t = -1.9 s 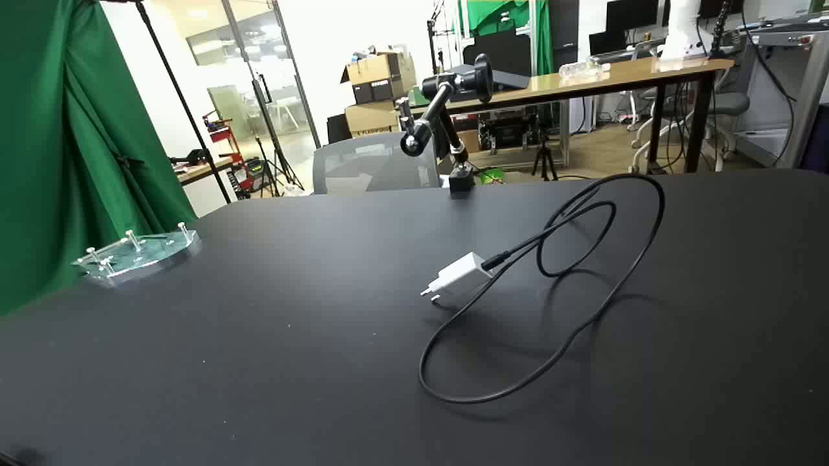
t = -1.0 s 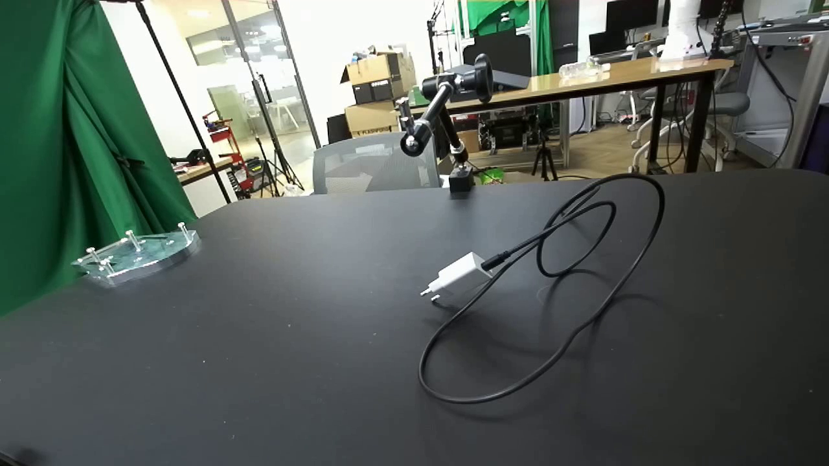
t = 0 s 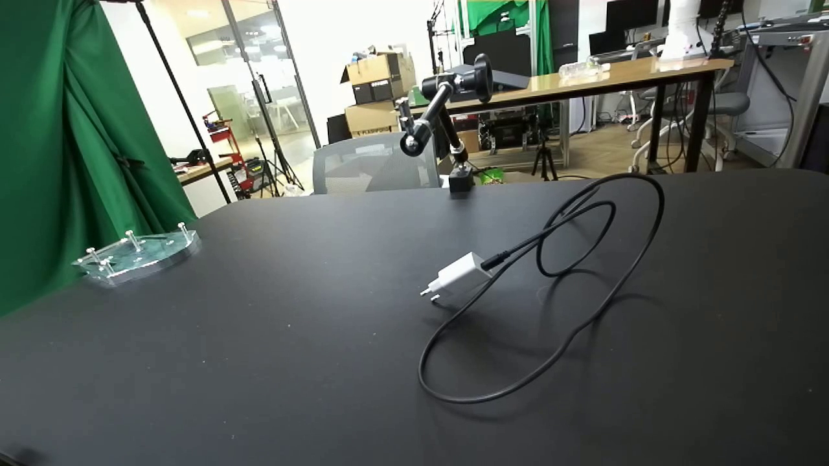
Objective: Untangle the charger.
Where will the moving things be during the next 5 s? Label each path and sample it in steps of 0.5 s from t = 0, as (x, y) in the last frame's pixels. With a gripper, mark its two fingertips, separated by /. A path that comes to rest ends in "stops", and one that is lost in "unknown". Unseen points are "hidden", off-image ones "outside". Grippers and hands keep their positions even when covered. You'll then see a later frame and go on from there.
white charger with black cable: (536, 281) (536, 281) (536, 281) (536, 281) (536, 281) (536, 281) (536, 281) (536, 281) (536, 281) (523, 274) (509, 267)
gripper: outside outside outside outside/(417, 35) (543, 37)/(437, 87) (555, 171)/(459, 189) (565, 218)/(475, 223) (565, 221)/(501, 205) (558, 268)/(520, 244) (523, 271)/(510, 261) (504, 265)/(502, 263)

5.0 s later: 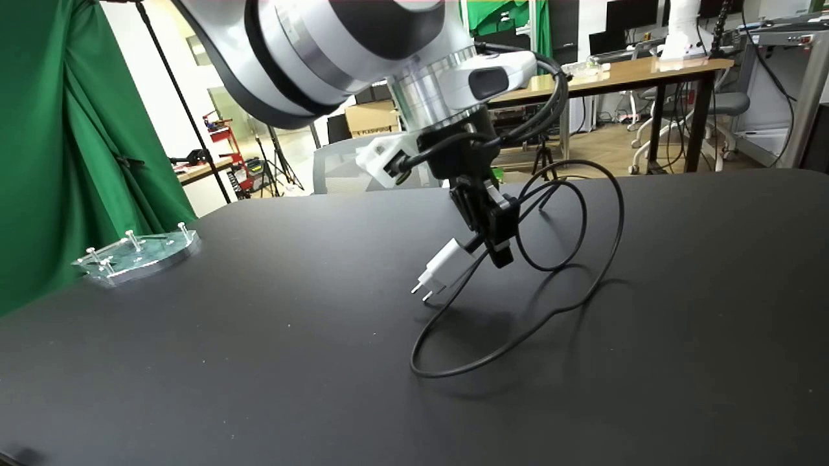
white charger with black cable: (509, 267) (442, 263) (382, 261) (388, 276) (387, 276) (386, 276) (386, 276) (382, 275) (361, 272) (340, 268) (297, 227)
gripper: (504, 265)/(502, 263) (442, 257)/(440, 257) (388, 250)/(385, 250) (394, 252)/(382, 252) (382, 252)/(379, 252) (377, 243)/(357, 244) (374, 236)/(340, 240) (366, 257)/(350, 258) (367, 260)/(356, 260) (356, 222)/(344, 223) (270, 137)/(258, 143)

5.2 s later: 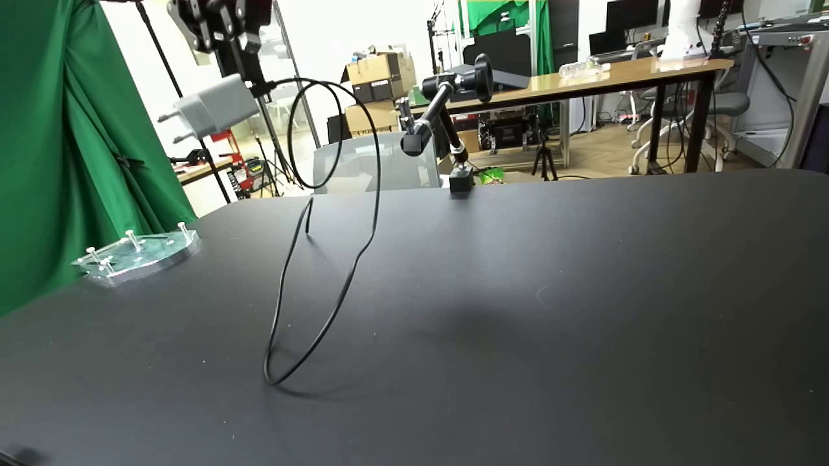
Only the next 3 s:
white charger with black cable: (272, 197) (287, 245) (301, 319) (331, 360) (370, 361) (381, 360) (391, 360)
gripper: (252, 83)/(237, 90) (286, 130)/(260, 131) (339, 241)/(310, 240) (413, 345)/(381, 341) (526, 339)/(496, 331) (611, 287)/(531, 271) (613, 214)/(516, 212)

